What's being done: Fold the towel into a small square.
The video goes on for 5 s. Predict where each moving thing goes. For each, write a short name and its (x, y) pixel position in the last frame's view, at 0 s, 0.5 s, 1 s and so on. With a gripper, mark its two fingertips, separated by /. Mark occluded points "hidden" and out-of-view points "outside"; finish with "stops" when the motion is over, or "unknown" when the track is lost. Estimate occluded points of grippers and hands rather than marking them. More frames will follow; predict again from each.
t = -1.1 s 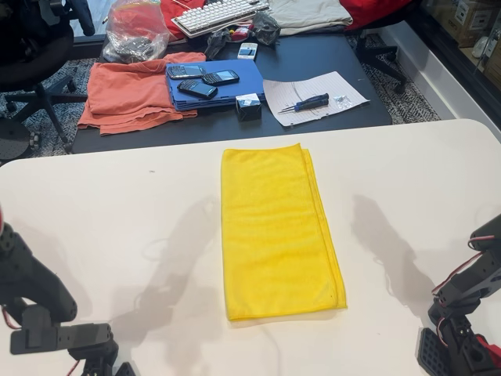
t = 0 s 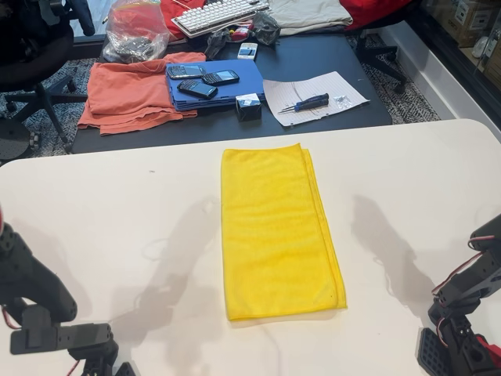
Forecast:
left gripper: outside outside outside outside outside outside outside (6, 12)/(2, 20) (155, 114)/(146, 118) (212, 230)/(201, 233) (236, 304)/(223, 307)
right gripper: outside outside outside outside outside outside outside outside outside (374, 91)/(378, 96) (410, 101)/(413, 105)

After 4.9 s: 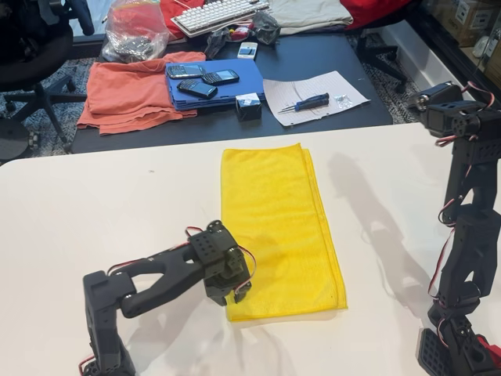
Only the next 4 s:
yellow towel: (276, 233) (276, 233) (279, 237) (279, 265) (279, 272) (261, 236) (260, 229) stops
left gripper: (237, 302)/(224, 305) (230, 311)/(218, 313) (240, 316)/(236, 317) (254, 348)/(250, 348) (252, 317)/(247, 316) (214, 211)/(211, 212) (207, 196)/(204, 198) (236, 186)/(205, 198) (204, 121)/(171, 135)
right gripper: (407, 100)/(410, 105) (423, 102)/(427, 107) (426, 96)/(429, 101) (431, 94)/(435, 98) (440, 92)/(443, 97) (426, 92)/(429, 96) (412, 94)/(415, 99) (416, 93)/(419, 98) (413, 99)/(416, 104)

